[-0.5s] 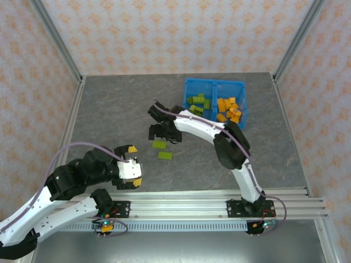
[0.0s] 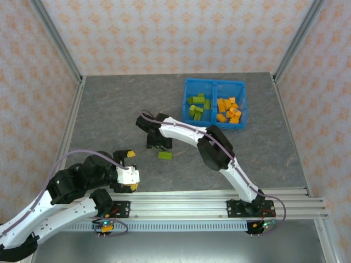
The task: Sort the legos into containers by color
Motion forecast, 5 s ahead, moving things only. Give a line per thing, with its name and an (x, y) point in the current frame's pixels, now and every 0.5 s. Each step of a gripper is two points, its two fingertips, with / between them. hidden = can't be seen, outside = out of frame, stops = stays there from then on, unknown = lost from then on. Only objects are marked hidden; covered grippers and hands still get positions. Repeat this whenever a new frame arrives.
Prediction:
green lego brick: (159, 145) hidden hidden hidden hidden (200, 95) (200, 95) (200, 95) (200, 95) hidden hidden
green lego brick: (165, 156) (165, 156) (165, 156) (165, 156) (165, 156) (165, 156) hidden hidden hidden hidden (196, 105)
robot's left gripper: (135, 156)/(138, 180) (139, 156)/(142, 180) (142, 140)/(153, 162) (119, 135)/(142, 136) (132, 142)/(154, 140) (153, 154)/(173, 154) (159, 155)/(172, 156) (164, 147)/(176, 148) (195, 99)/(207, 101) (192, 94)/(206, 95) (193, 86)/(210, 88)
robot's right gripper: (154, 147)/(167, 147) (159, 143)/(170, 144) (198, 99)/(209, 102) (192, 93)/(205, 96) (193, 89)/(209, 93) (197, 135)/(215, 136) (200, 152)/(218, 153) (200, 146)/(217, 149) (206, 138)/(224, 141) (212, 137)/(231, 140) (219, 134)/(240, 139)

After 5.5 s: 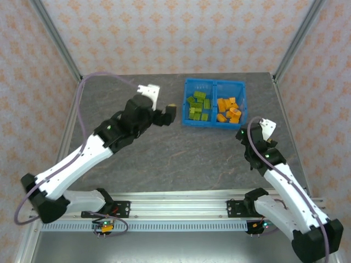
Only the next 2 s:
robot's left gripper: (150, 100)/(173, 106) (106, 126)/(130, 127) (100, 136)/(122, 135) (104, 129)/(124, 128) (105, 125)/(124, 123)
robot's right gripper: (247, 129)/(267, 140) (257, 127)/(274, 138) (246, 120)/(264, 128) stops

